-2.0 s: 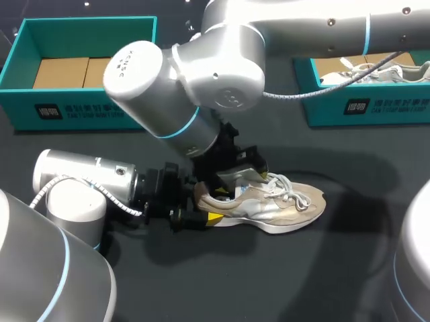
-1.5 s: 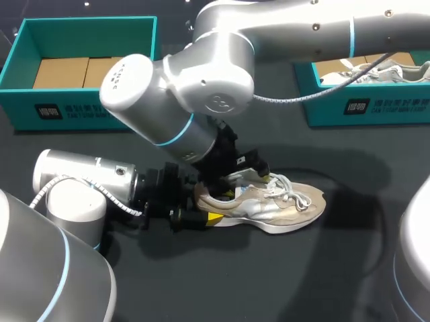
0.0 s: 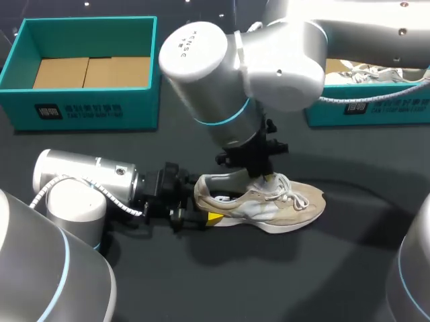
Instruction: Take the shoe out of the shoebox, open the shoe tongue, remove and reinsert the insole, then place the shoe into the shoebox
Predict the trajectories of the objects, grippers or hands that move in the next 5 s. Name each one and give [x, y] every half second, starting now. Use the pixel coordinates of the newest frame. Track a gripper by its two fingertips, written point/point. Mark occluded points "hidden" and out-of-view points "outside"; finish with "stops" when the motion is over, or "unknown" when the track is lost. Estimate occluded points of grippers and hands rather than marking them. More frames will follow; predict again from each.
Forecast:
robot's right gripper: [264, 180]/[266, 180] [279, 178]/[280, 178] [291, 178]/[293, 178] [300, 183]/[320, 183] [304, 177]/[338, 178] [289, 157]/[309, 153] [259, 163]/[259, 163] [245, 172]/[245, 172] [228, 182]/[228, 182] [218, 188]/[218, 188] [219, 192]/[219, 192]

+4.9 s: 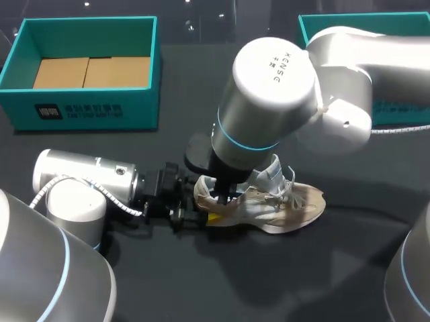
robot's right gripper: [219, 190]/[219, 190] [221, 196]/[221, 196] [229, 197]/[229, 197] [236, 195]/[237, 192] [226, 189]/[226, 189] [236, 202]/[237, 197] [238, 207]/[240, 194] [238, 215]/[240, 205] [240, 213]/[240, 209] [246, 206]/[247, 205] [253, 196]/[253, 196]

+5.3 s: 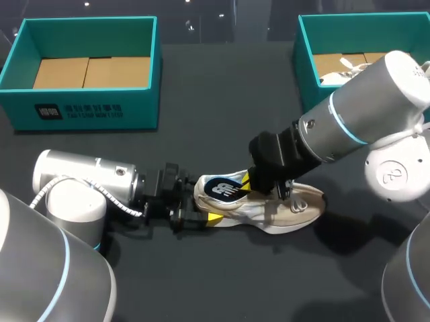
black insole with blue edge: [251, 198] [236, 192] [228, 187] [228, 187] [225, 186] [212, 180] [208, 170] [224, 153] [244, 144] [269, 148] [286, 152]
robot's right gripper: [244, 192]/[244, 191] [226, 184]/[225, 183] [225, 185]/[223, 172] [226, 187]/[222, 174] [219, 191]/[218, 187] [203, 184]/[203, 182] [184, 168]/[184, 166] [207, 149]/[206, 146] [239, 124]/[238, 122] [264, 130]/[264, 129] [280, 139]/[280, 137]

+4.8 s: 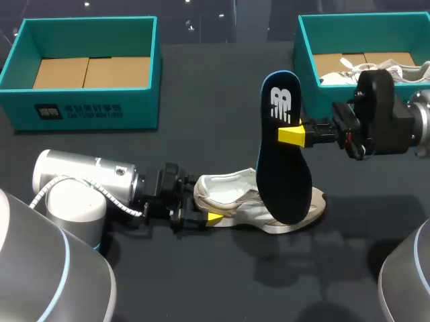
robot's left gripper: [222, 191]/[222, 217] [222, 191]/[222, 217] [219, 190]/[217, 221] [213, 189]/[210, 220] [211, 187]/[210, 218] [210, 185]/[207, 211] [211, 180]/[209, 208] [215, 176]/[212, 204] [232, 163]/[229, 192] [245, 174]/[244, 195] [245, 193]/[244, 197]

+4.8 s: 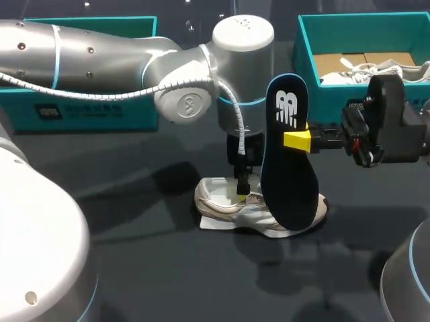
beige and white sneaker: [260, 205] [259, 205] [249, 195] [238, 193] [229, 195] [221, 205] [223, 209] stops
robot's left gripper: [245, 187]/[244, 199] [244, 194]/[243, 195] [239, 181]/[238, 181] [236, 175]/[235, 176] [234, 173]/[233, 173] [228, 188]/[227, 187] [233, 193]/[231, 193] [251, 190]/[236, 188] [256, 171]/[218, 172] [266, 142]/[228, 152] [251, 132]/[218, 149]

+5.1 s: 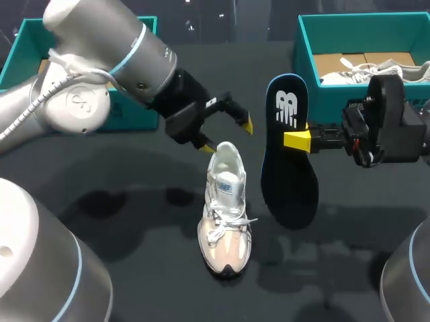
black insole with blue edge: [289, 154] [289, 154] [302, 135] [289, 133] [275, 131] [262, 131] [249, 127] [248, 127] [237, 123] [216, 118] [212, 113]
robot's left gripper: [249, 132]/[218, 150] [255, 111]/[230, 135] [238, 99]/[224, 129] [236, 108]/[229, 138] [233, 108]/[228, 136] [238, 111]/[233, 136] [246, 117]/[242, 129] [248, 126]/[248, 127] [238, 123]/[238, 124] [215, 118]/[215, 121] [212, 115]/[212, 118]
robot's right gripper: [282, 141]/[282, 139] [282, 141]/[282, 139] [298, 113]/[298, 113] [288, 102]/[288, 102] [271, 103]/[271, 104] [258, 103]/[258, 104] [247, 103]/[247, 105] [245, 105]/[245, 107] [249, 100]/[249, 115] [268, 99]/[266, 128] [268, 99]/[267, 128]

